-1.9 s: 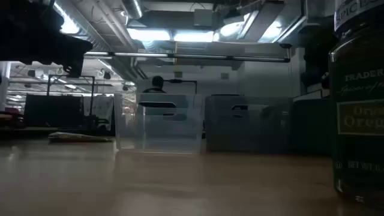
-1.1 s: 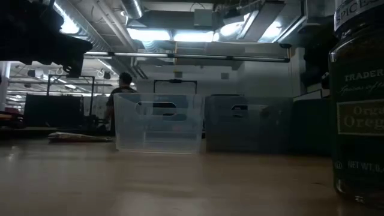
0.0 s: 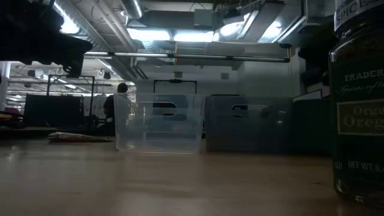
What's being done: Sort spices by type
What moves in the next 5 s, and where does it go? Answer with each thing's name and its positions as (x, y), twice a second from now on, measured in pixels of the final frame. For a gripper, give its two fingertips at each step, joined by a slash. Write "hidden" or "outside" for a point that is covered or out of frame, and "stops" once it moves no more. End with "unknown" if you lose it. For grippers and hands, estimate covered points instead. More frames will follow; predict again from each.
pale spice packet: hidden hidden hidden hidden hidden hidden hidden (266, 107) (271, 106) (276, 109) (275, 118)
robot's right gripper: (300, 55)/(299, 58) (298, 43)/(301, 54) (296, 51)/(304, 57) (289, 83)/(300, 86) (291, 120)/(303, 121) (295, 132)/(307, 132) (295, 131)/(303, 131) (267, 96)/(274, 100) (282, 76)/(288, 83) (288, 100)/(294, 101) (280, 123)/(286, 124)

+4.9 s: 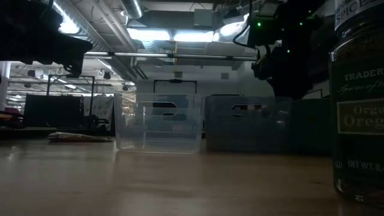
robot's left gripper: (90, 48)/(90, 48) (90, 48)/(90, 48) (92, 36)/(92, 36) (92, 2)/outside (108, 13)/(106, 3) (145, 19)/(141, 9) outside (160, 58)/(157, 43) (122, 98)/(129, 95) (108, 120)/(106, 120) (87, 130)/(83, 134)
robot's right gripper: (279, 120)/(285, 121) (279, 124)/(287, 126) (283, 122)/(292, 125) (279, 113)/(288, 116) (274, 107)/(281, 111) (270, 87)/(276, 92) (272, 68)/(278, 75) stops

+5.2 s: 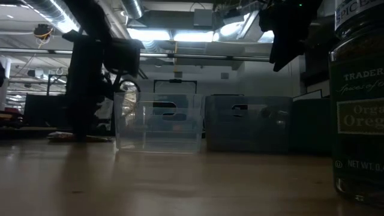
red spice packet: (78, 137) (77, 137) (80, 135) (94, 118) (109, 101) (163, 80) (203, 53) (204, 51) (214, 63) (225, 78) (234, 96)
robot's left gripper: (85, 135)/(79, 140) (80, 141)/(76, 144) (83, 138)/(83, 138) (99, 115)/(99, 115) (114, 100)/(114, 100) (166, 78)/(166, 78) (205, 48)/(205, 47) (205, 45)/(205, 44) (205, 50)/(205, 46) (199, 62)/(198, 55) (197, 63)/(196, 57)
robot's right gripper: (271, 66)/(275, 74) (271, 66)/(275, 74) (271, 66)/(275, 74) (271, 67)/(275, 74) (265, 63)/(265, 69) (248, 46)/(241, 52) (228, 35)/(220, 41) (222, 46)/(216, 49) (220, 48)/(220, 49) (240, 74)/(240, 74) (250, 88)/(250, 88)

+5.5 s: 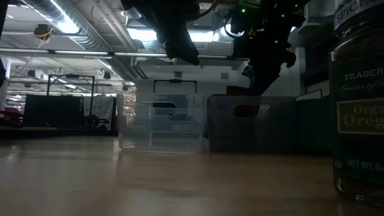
red spice packet: (243, 113) (241, 114) (238, 116) (232, 118) stops
robot's left gripper: (196, 63)/(196, 57) (196, 63)/(196, 57) (196, 63)/(196, 57) (191, 64)/(191, 58) (116, 50)/(116, 40) (25, 30)/(28, 21) outside outside outside outside outside
robot's right gripper: (249, 106)/(249, 106) (246, 105)/(246, 105) (247, 105)/(245, 104) (246, 89)/(243, 88) (248, 72)/(245, 72) (249, 73)/(246, 73) (256, 75)/(252, 75) (256, 75)/(252, 75) (256, 75)/(252, 75) (256, 75)/(253, 75) (258, 67)/(255, 69)

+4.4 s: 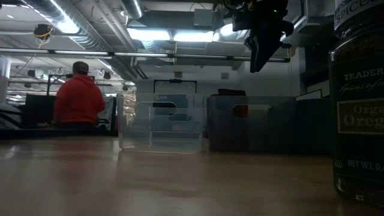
red and brown spice packet: hidden hidden hidden (146, 44) (174, 120) (181, 139) stops
robot's left gripper: outside outside outside (139, 7)/(139, 7) (195, 22)/(195, 22) (187, 49)/(189, 44) (174, 99)/(177, 95) (175, 119)/(170, 119) (179, 130)/(174, 132) (179, 130)/(175, 133) (178, 136)/(174, 140)
robot's right gripper: (256, 75)/(253, 75) (257, 72)/(253, 73) (264, 45)/(262, 48) (276, 33)/(274, 39) (281, 31)/(279, 39) stops

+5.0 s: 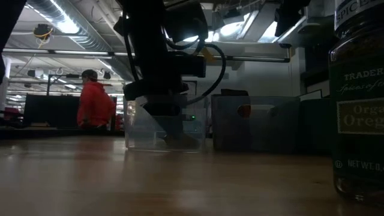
red and brown spice packet: (181, 141) (182, 140) (186, 116) (192, 60) (201, 26) (213, 14) (224, 2) (235, 23) (245, 44) (259, 71) (270, 92)
robot's left gripper: (178, 136)/(174, 140) (176, 138)/(176, 138) (186, 105)/(186, 105) (187, 42)/(187, 42) outside outside outside outside (181, 12)/(180, 6) (174, 29)/(174, 25) (173, 34)/(174, 31)
robot's right gripper: (280, 31)/(278, 39) (280, 31)/(278, 39) (280, 31)/(278, 39) (268, 23)/(262, 29) (240, 0)/(233, 7) outside/(218, 0) outside (231, 19)/(230, 20) (258, 50)/(258, 50) (275, 83)/(275, 83) (281, 92)/(281, 92)

